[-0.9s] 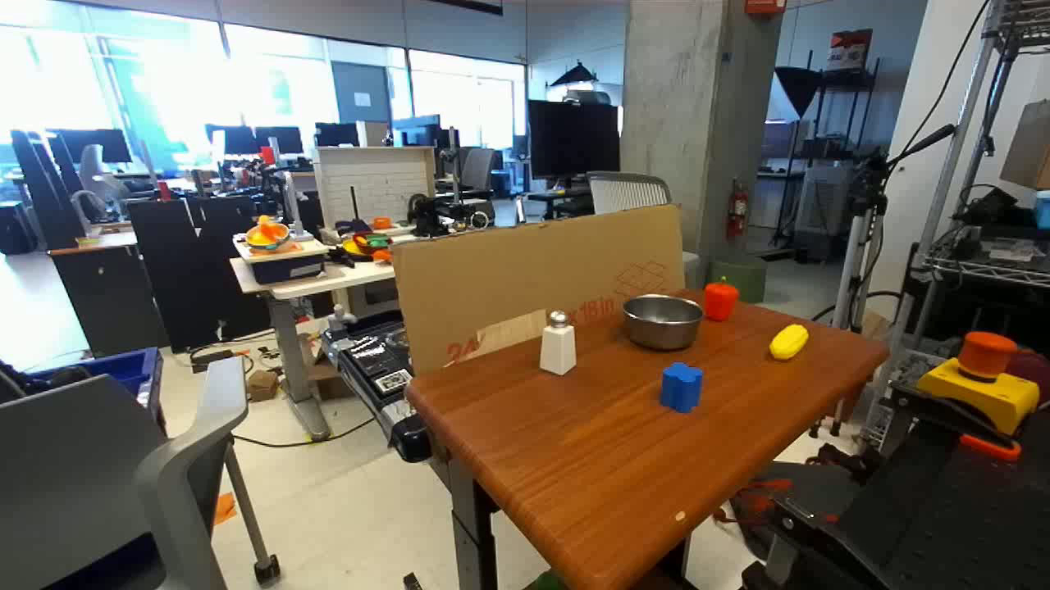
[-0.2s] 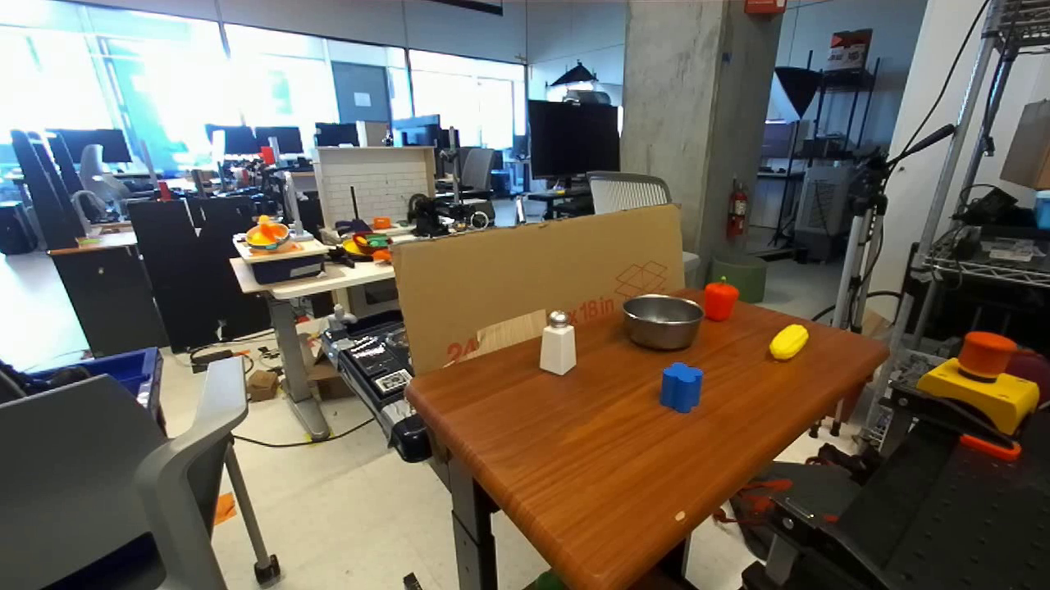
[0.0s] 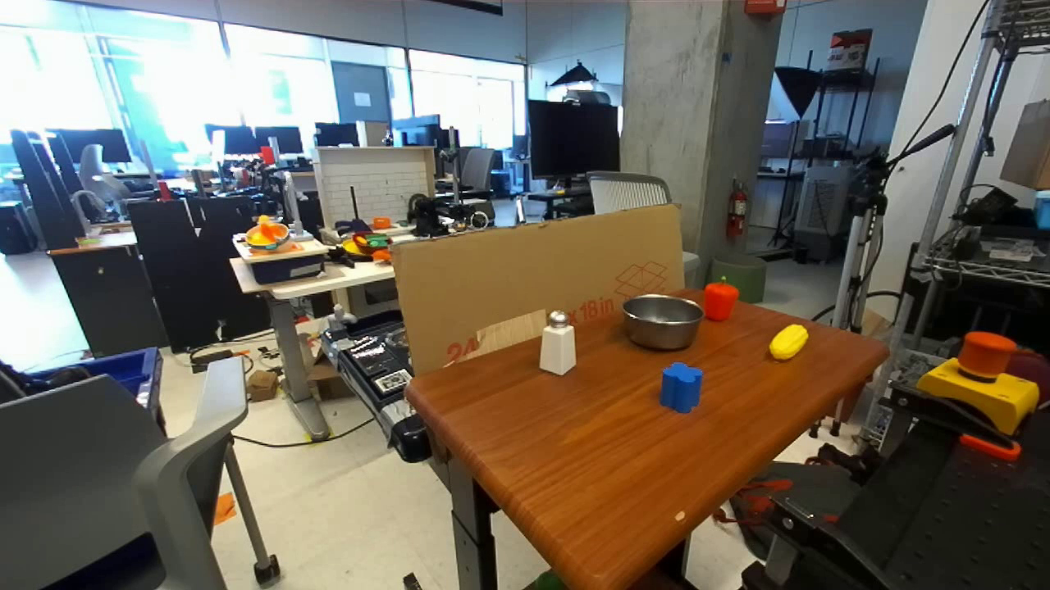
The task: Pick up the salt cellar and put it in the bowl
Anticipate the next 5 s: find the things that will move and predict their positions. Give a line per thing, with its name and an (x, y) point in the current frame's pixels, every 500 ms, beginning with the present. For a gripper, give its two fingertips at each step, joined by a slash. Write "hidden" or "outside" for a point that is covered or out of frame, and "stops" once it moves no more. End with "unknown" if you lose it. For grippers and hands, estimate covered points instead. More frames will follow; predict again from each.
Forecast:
white salt shaker: (558, 346) (558, 346) (558, 346) (558, 346) (558, 346) (558, 346) (556, 345) (563, 326) (591, 277) (634, 266) (653, 282)
gripper: outside (673, 94)/(628, 92) (631, 187)/(588, 199) (613, 236)/(571, 254) (594, 282)/(551, 309) (587, 309)/(543, 338) (568, 327)/(540, 346) (563, 318)/(547, 329) (598, 259)/(582, 266) (641, 254)/(625, 259) (658, 269)/(642, 275)

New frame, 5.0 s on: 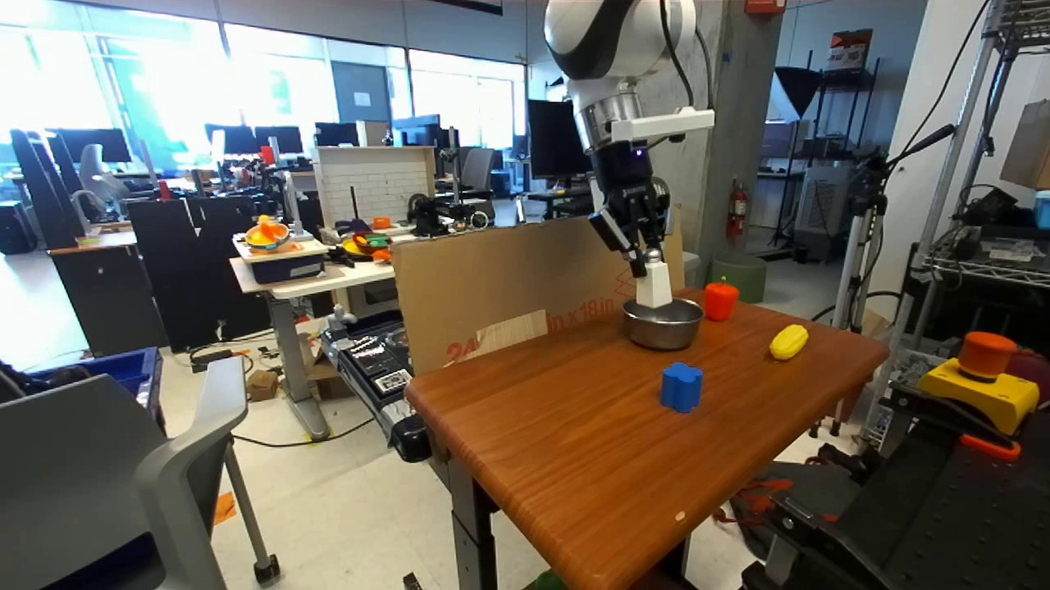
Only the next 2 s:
white salt shaker: (653, 282) (651, 303) (650, 311) stops
gripper: (658, 269)/(642, 275) (658, 289)/(641, 296) (652, 291)/(624, 301) (654, 274)/(606, 291) (641, 248)/(592, 260)

